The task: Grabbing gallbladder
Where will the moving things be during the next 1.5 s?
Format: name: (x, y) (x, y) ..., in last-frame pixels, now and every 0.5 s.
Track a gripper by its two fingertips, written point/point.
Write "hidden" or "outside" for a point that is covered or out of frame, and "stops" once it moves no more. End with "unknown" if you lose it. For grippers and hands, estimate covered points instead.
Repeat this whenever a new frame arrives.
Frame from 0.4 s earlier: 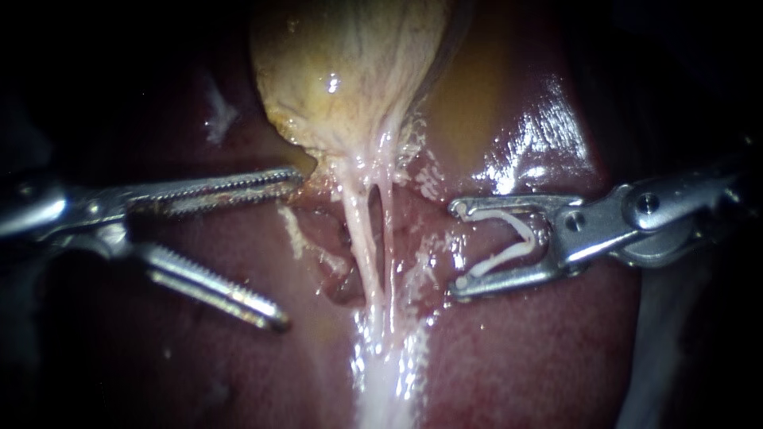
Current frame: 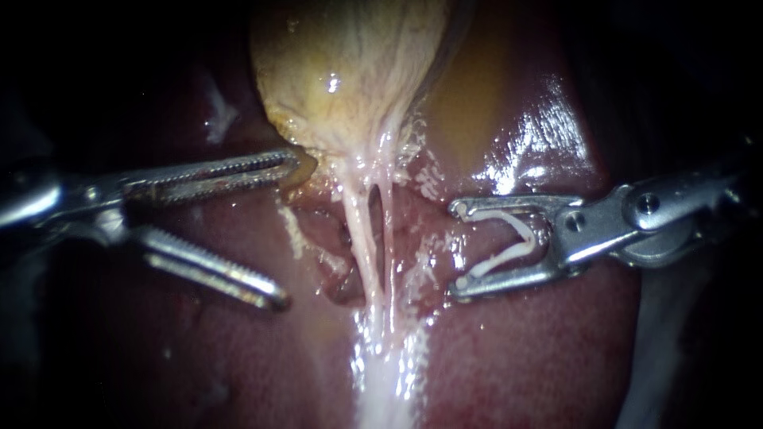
left gripper: (296, 158)/(286, 303) (303, 154)/(305, 248) (317, 155)/(321, 226) (331, 157)/(336, 204)

